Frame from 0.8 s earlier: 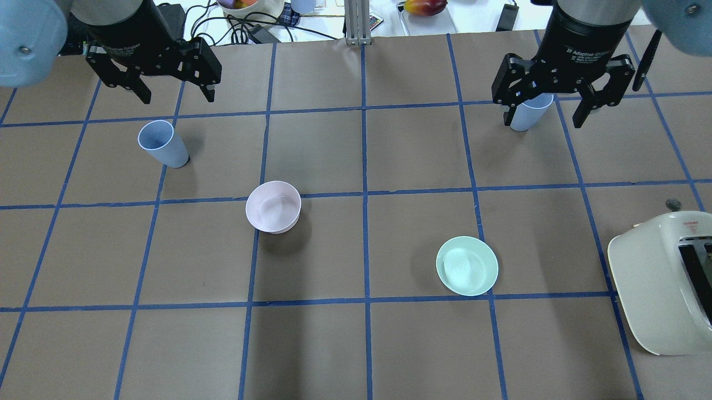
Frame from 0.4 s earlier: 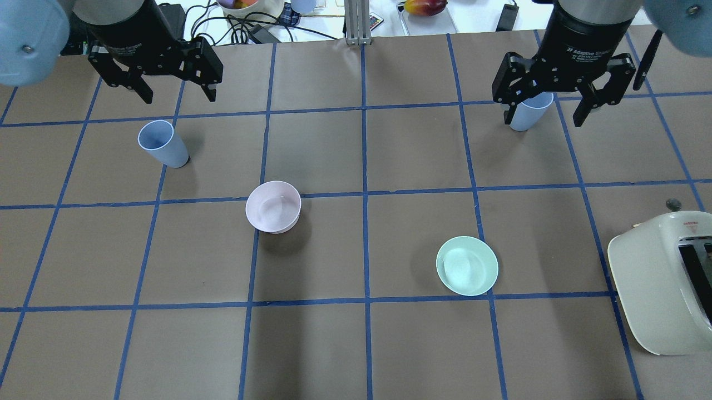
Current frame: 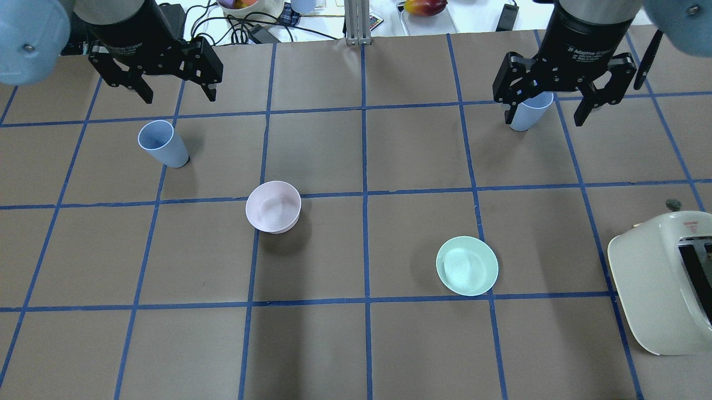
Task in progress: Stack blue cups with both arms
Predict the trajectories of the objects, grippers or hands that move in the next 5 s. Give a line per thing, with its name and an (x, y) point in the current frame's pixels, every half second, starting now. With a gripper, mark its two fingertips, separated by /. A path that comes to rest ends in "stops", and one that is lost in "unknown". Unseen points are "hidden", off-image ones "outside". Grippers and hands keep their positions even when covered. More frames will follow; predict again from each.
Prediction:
blue cup: (164, 143) (164, 143) (164, 143) (164, 143) (164, 143) (164, 143) (166, 142) (190, 130) (214, 117) (238, 105) (319, 143)
blue cup: (530, 106) (530, 106) (530, 106) (530, 106) (530, 106) (530, 106) (530, 106) (533, 107) (536, 109) (540, 110) (547, 103)
robot's left gripper: (153, 99)/(211, 97) (156, 97)/(213, 94) (157, 97)/(214, 95) (153, 95)/(211, 92) (160, 89)/(213, 86) (161, 106)/(204, 102) (158, 125)/(197, 123) (172, 140)/(189, 139) (188, 125)/(190, 125) (263, 96)/(265, 96) (357, 140)/(359, 140)
robot's right gripper: (509, 120)/(573, 122) (512, 115)/(575, 117) (547, 87)/(609, 93) (579, 75)/(634, 79) (564, 80)/(611, 81) (552, 89)/(595, 89) (546, 100)/(587, 100) (533, 108)/(571, 110) (536, 111)/(557, 112) (556, 110)/(558, 110) (564, 103)/(566, 103)

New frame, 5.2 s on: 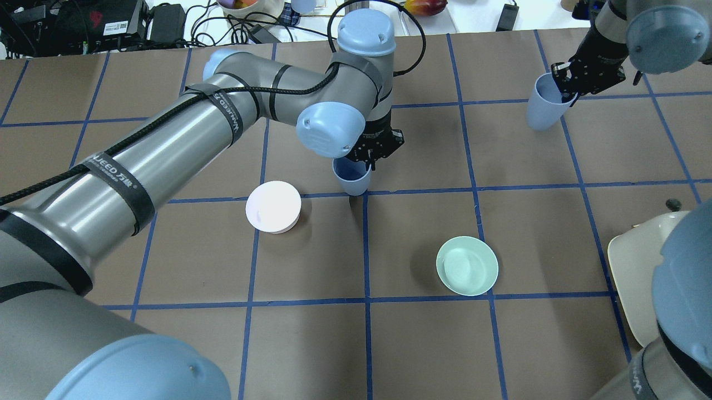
blue cup: (550, 101) (549, 101) (505, 106) (442, 118) (390, 138) (364, 150) (358, 158) (364, 162) stops
robot's left gripper: (368, 164)/(370, 164) (376, 171)/(382, 170) (319, 130)/(357, 123) (215, 108)/(269, 99) (162, 127)/(219, 119) (143, 125)/(201, 118) (142, 124)/(200, 117) (142, 122)/(200, 116) (141, 122)/(199, 115) (144, 122)/(201, 116) (149, 125)/(206, 119)
robot's right gripper: (565, 103)/(567, 103) (563, 104)/(565, 104) (529, 105)/(532, 105) (449, 124)/(452, 125) (396, 145)/(398, 145) (374, 154)/(376, 155) (376, 161)/(378, 162) (366, 153)/(391, 158) (392, 102)/(439, 112) (458, 89)/(511, 93) (499, 99)/(557, 101)

